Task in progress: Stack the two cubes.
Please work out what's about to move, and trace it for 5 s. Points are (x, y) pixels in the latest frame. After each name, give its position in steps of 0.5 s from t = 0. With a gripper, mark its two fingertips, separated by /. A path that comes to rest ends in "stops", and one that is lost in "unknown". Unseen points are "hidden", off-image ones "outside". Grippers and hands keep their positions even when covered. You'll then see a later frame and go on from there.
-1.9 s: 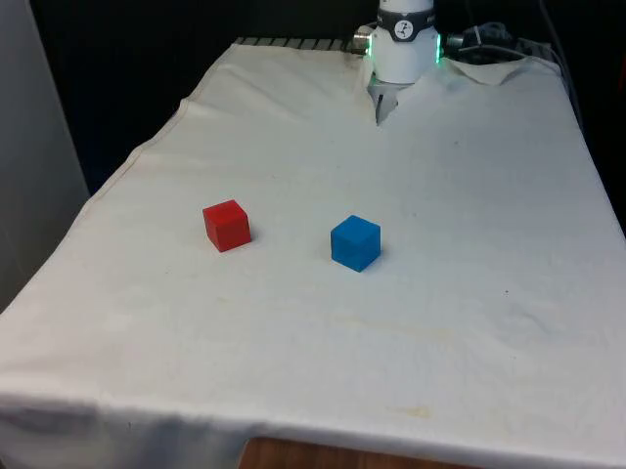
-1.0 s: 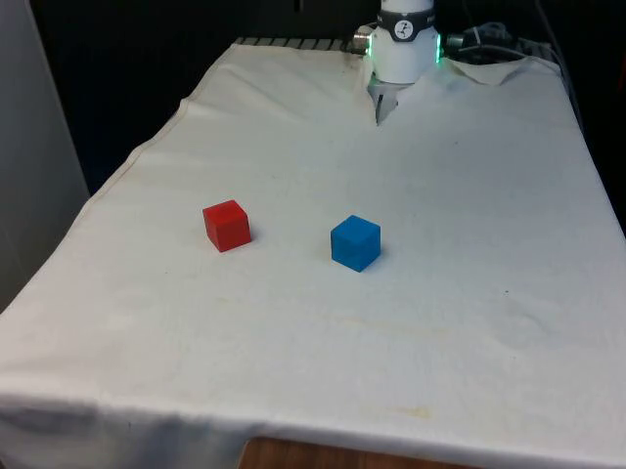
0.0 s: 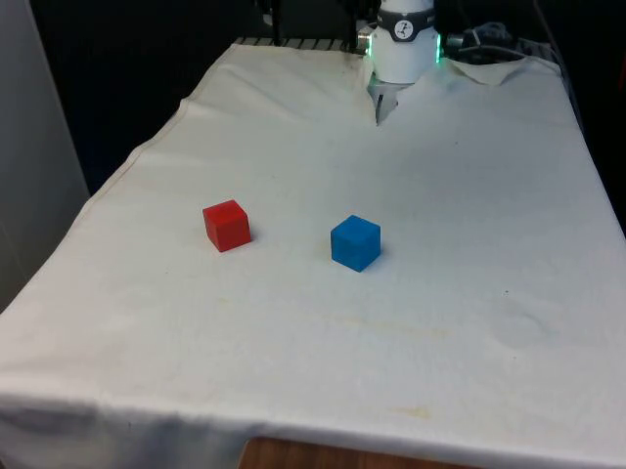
black two-finger gripper: (277, 44)/(352, 52) (277, 61)/(349, 71) (277, 78)/(345, 90) (277, 92)/(342, 106) (275, 95)/(337, 110) (274, 98)/(333, 114) (273, 106)/(329, 122) (269, 114)/(318, 135) (261, 113)/(304, 138) (256, 115)/(294, 141) (250, 118)/(284, 145)

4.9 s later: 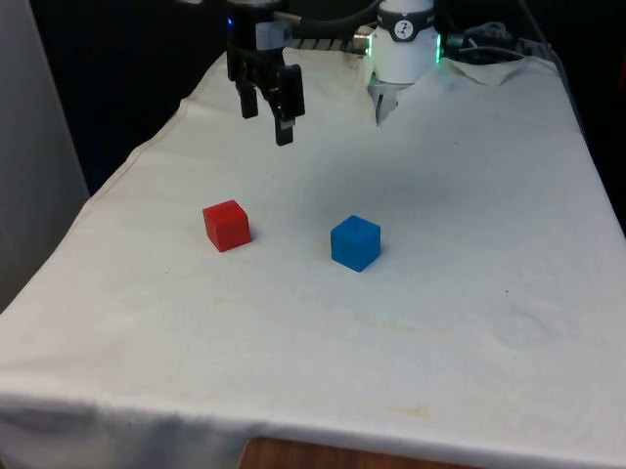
red cube: (227, 226) (227, 226) (227, 226) (227, 226) (227, 226) (227, 226) (227, 226) (226, 225) (226, 225) (225, 225) (219, 210)
black two-finger gripper: (250, 116)/(285, 144) (246, 123)/(280, 150) (242, 129)/(273, 156) (235, 144)/(266, 171) (227, 159)/(260, 186) (219, 173)/(255, 200) (215, 181)/(250, 209) (212, 191)/(244, 218) (210, 202)/(237, 228) (208, 214)/(229, 238) (201, 202)/(223, 226)

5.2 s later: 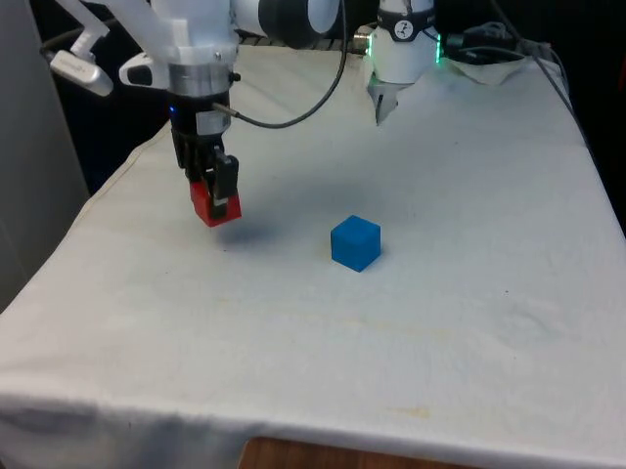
red cube: (215, 200) (210, 173) (230, 157) (250, 141) (286, 150) (322, 158) (339, 171) (350, 184) (361, 197) (365, 206) (366, 208)
black two-finger gripper: (198, 193)/(219, 217) (192, 166)/(215, 191) (211, 151)/(236, 175) (230, 136)/(256, 159) (265, 147)/(293, 168) (300, 158)/(330, 177) (317, 170)/(346, 189) (328, 183)/(357, 202) (340, 196)/(368, 214) (345, 205)/(372, 223) (342, 191)/(376, 212)

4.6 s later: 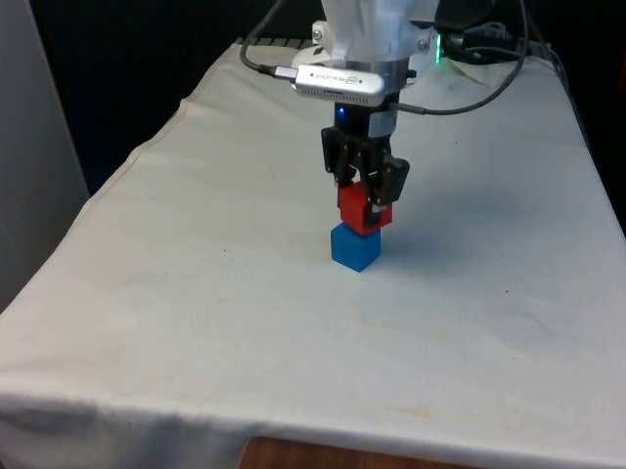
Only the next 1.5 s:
black two-finger gripper: (345, 206)/(373, 225) (342, 187)/(377, 209) (338, 168)/(381, 193) (335, 149)/(384, 177)

